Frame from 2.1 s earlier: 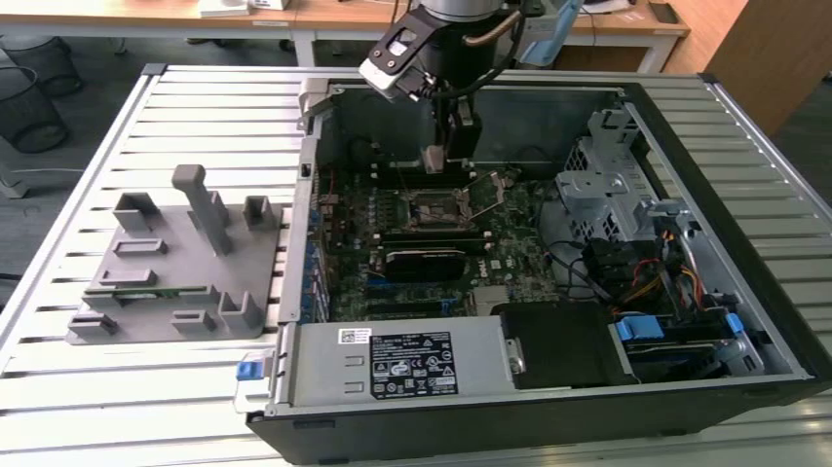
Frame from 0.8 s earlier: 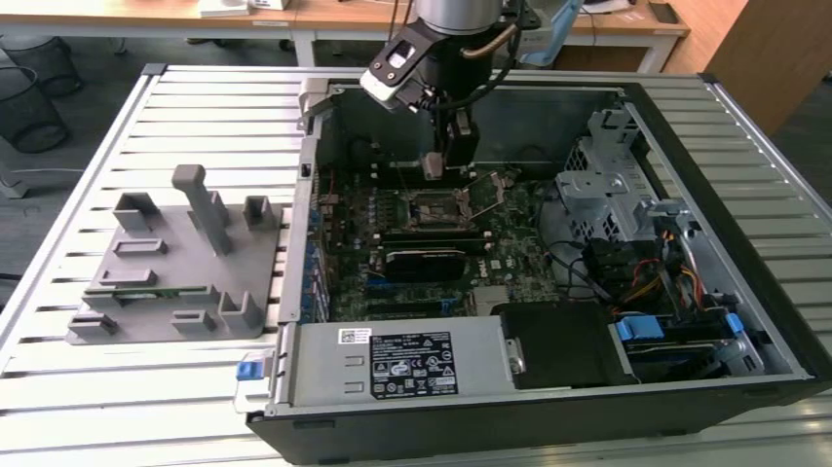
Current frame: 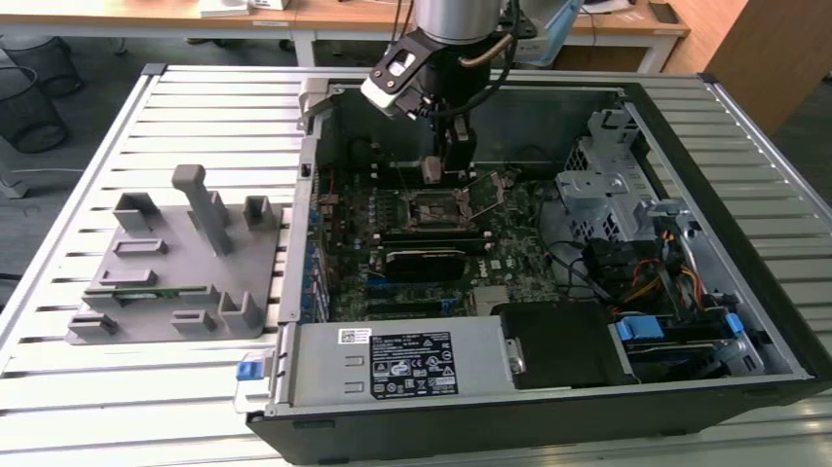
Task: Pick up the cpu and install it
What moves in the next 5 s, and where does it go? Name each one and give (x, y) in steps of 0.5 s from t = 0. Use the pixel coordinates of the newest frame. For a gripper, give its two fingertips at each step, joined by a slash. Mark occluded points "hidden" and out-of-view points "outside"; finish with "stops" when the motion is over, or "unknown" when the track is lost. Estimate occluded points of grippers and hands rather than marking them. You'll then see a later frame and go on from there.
square silver CPU: (439, 170) (439, 172) (439, 174) (439, 177) (438, 180) (438, 182) (438, 184) (438, 186) stops
gripper: (447, 187)/(441, 164) (448, 190)/(442, 167) (447, 193)/(442, 169) (446, 195)/(441, 172) (446, 198)/(441, 175) (445, 200)/(440, 177) (445, 202)/(440, 179) (445, 203)/(440, 180) stops

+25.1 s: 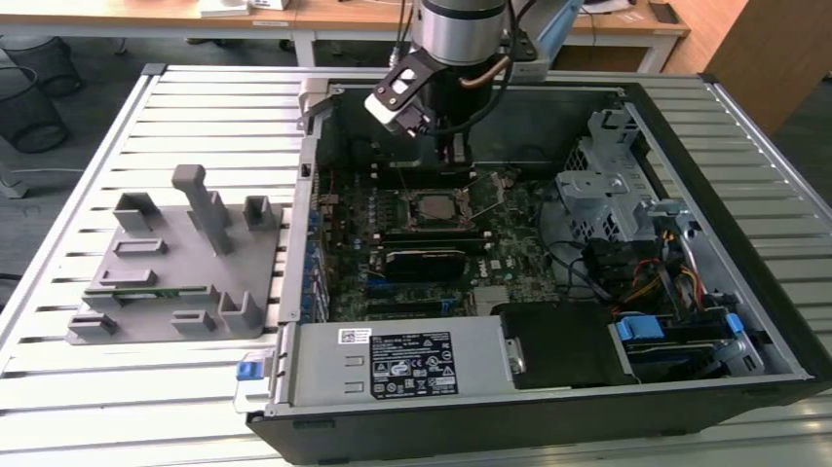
gripper: (445, 187)/(445, 187) (446, 184)/(446, 184) (448, 183)/(448, 183) (456, 183)/(455, 183) (460, 183)/(459, 183) (462, 183)/(462, 183) (464, 183)/(464, 183) (467, 182)/(467, 182) (472, 182)/(472, 182) stops

